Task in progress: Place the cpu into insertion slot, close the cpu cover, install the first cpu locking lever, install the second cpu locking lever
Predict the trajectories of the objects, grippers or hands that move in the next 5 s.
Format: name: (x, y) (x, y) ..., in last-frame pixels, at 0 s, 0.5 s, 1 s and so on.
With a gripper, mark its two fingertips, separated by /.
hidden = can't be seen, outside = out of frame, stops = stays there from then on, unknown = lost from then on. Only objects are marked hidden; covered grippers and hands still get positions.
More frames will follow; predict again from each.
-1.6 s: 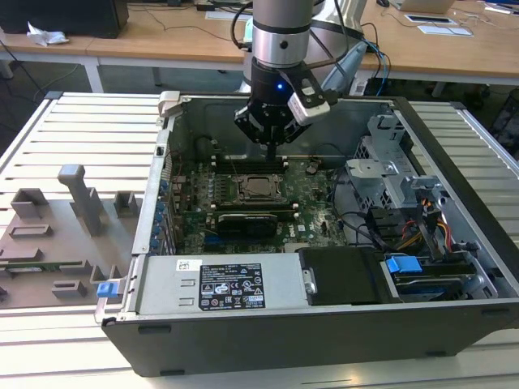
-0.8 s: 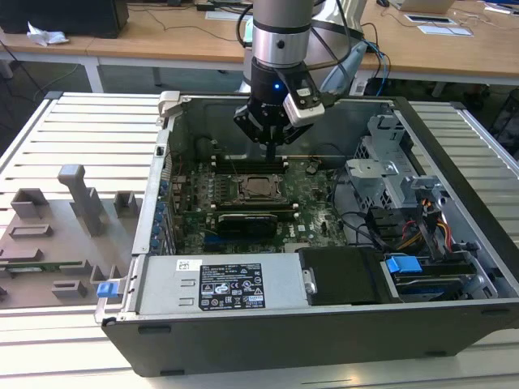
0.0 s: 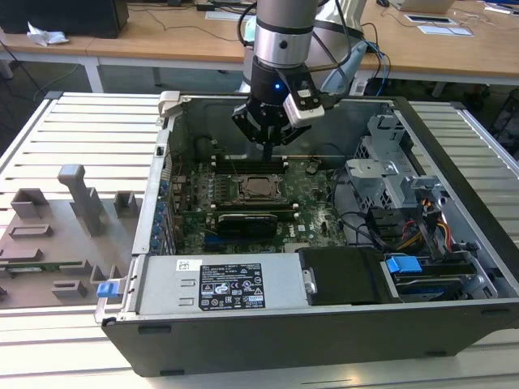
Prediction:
gripper: (266, 162)/(266, 162) (267, 162)/(266, 162) (258, 162)/(257, 162) (246, 162)/(245, 162) (237, 162)/(236, 162) (228, 161)/(228, 161) (222, 157)/(221, 157) (220, 152)/(219, 152) (220, 152)/(220, 152) (224, 151)/(224, 151) (229, 151)/(228, 151)

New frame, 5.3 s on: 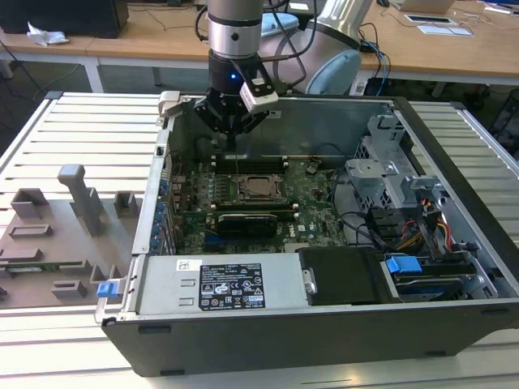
metal cpu locking lever: (237, 164) (248, 166) (255, 168) stops
gripper: (232, 151)/(232, 151) (236, 151)/(236, 151) (240, 152)/(239, 152) (240, 156)/(240, 156) (240, 161)/(239, 161) (240, 165)/(239, 165) (242, 167)/(241, 167) (245, 168)/(245, 168) (249, 169)/(248, 169) (252, 170)/(252, 170) (257, 171)/(256, 171)

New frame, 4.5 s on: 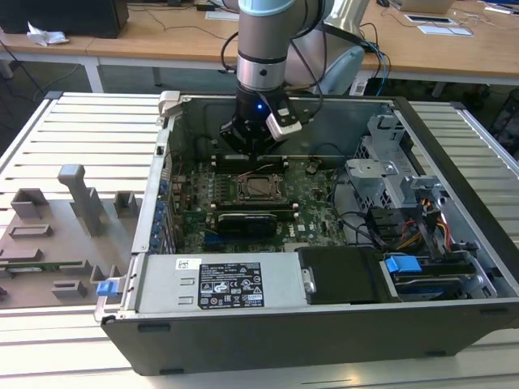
gripper: (252, 170)/(252, 170) (257, 171)/(256, 171) (261, 172)/(260, 172) (265, 173)/(264, 173) stops

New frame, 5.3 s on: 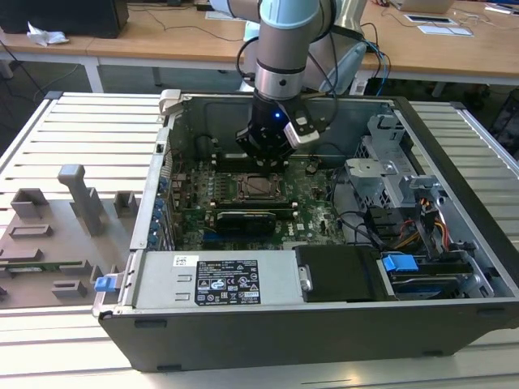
gripper: (266, 175)/(265, 175) (267, 175)/(267, 175) (267, 181)/(267, 181) (268, 187)/(267, 187) (268, 189)/(268, 189) (268, 186)/(268, 186) (269, 182)/(268, 182) (269, 179)/(269, 179) (270, 175)/(269, 175) (270, 170)/(270, 170) (271, 166)/(270, 166)

